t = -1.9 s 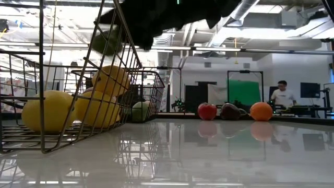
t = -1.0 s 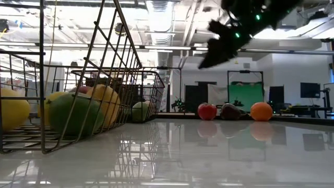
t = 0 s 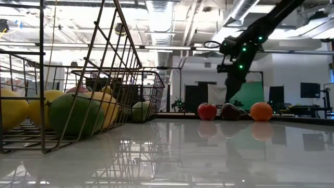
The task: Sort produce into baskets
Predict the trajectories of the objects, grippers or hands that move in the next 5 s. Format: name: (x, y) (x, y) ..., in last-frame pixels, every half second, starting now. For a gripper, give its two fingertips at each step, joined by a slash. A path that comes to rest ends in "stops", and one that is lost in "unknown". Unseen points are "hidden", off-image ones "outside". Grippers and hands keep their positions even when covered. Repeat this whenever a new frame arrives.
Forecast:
dark purple fruit: (230, 112) (230, 112) (227, 110) (209, 82) (182, 39) (128, 41) (54, 74) (28, 95) (30, 100) stops
orange: (261, 112) (261, 112) (261, 112) (261, 112) (261, 112) (261, 112) (261, 112) (261, 112) (261, 112) (261, 112) (252, 111)
robot's left gripper: outside outside outside (122, 6)/(124, 4) outside outside outside outside outside stops
robot's right gripper: (226, 100)/(231, 95) (231, 113)/(232, 110) (225, 114)/(225, 111) (226, 106)/(227, 107) (192, 46)/(182, 62) outside/(135, 23) (118, 2)/(114, 30) (173, 52)/(175, 58) (224, 95)/(232, 90) (250, 103)/(258, 99) (250, 107)/(260, 106)

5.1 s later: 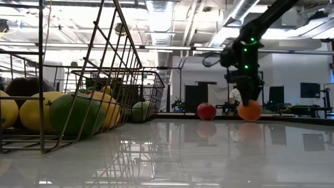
orange: (249, 110) (228, 107) (196, 107) (162, 108) (161, 107) (185, 109) (202, 109) (208, 105) (208, 97) (208, 90) (150, 90)
robot's right gripper: (246, 106)/(255, 105) (225, 101)/(230, 101) (195, 61)/(198, 67) (184, 63)/(183, 70) (163, 61)/(163, 68) (160, 98)/(162, 98) (160, 70)/(162, 73) (194, 86)/(192, 88) (196, 113)/(196, 111) (200, 91)/(199, 92) outside/(161, 9)

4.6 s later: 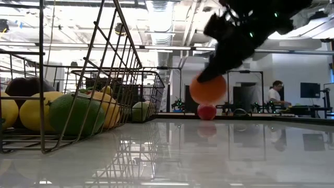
orange: (208, 88) (135, 91) (62, 93) (4, 95) (6, 96) stops
red tomato: (207, 111) (207, 111) (207, 111) (207, 111) (207, 111) (211, 111) (225, 111) (233, 111) (234, 111) (236, 111) (240, 112)
yellow lemon: (47, 112) (52, 111) (56, 111) (59, 111) stops
robot's right gripper: (197, 81)/(196, 84) outside/(154, 1) outside/(109, 22) (143, 27)/(149, 35) (179, 71)/(188, 72) (195, 101)/(205, 100) (204, 111)/(213, 110) (206, 94)/(213, 92) (217, 108)/(226, 107) (222, 112)/(230, 111) (228, 113)/(235, 107)

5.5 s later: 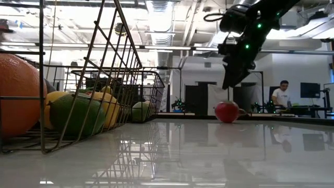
red tomato: (227, 112) (233, 111) (245, 112) (250, 111) (240, 99) (204, 45) (170, 3) (94, 31) (39, 69) (22, 73) (22, 73)
robot's left gripper: outside outside outside outside outside outside outside outside outside outside (96, 15)/(98, 9)
robot's right gripper: (223, 90)/(232, 88) (220, 98)/(229, 100) (233, 113)/(241, 111) (242, 119)/(248, 115) (232, 112)/(238, 111) (194, 29)/(190, 48) outside (90, 2)/(96, 30) outside/(124, 21) (198, 32)/(198, 47) (243, 39)/(240, 56)

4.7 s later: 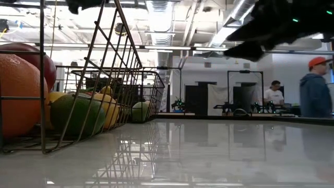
robot's left gripper: (112, 1)/outside (89, 15)/(90, 7) (82, 24)/(83, 17) (85, 32)/(83, 26) (84, 41)/(82, 37) (77, 35)/(66, 28) (78, 46)/(69, 38) (79, 48)/(71, 40) stops
robot's right gripper: (223, 38)/(221, 54) (251, 39)/(248, 55) (265, 37)/(260, 54) (264, 33)/(258, 50) (262, 47)/(257, 56) stops

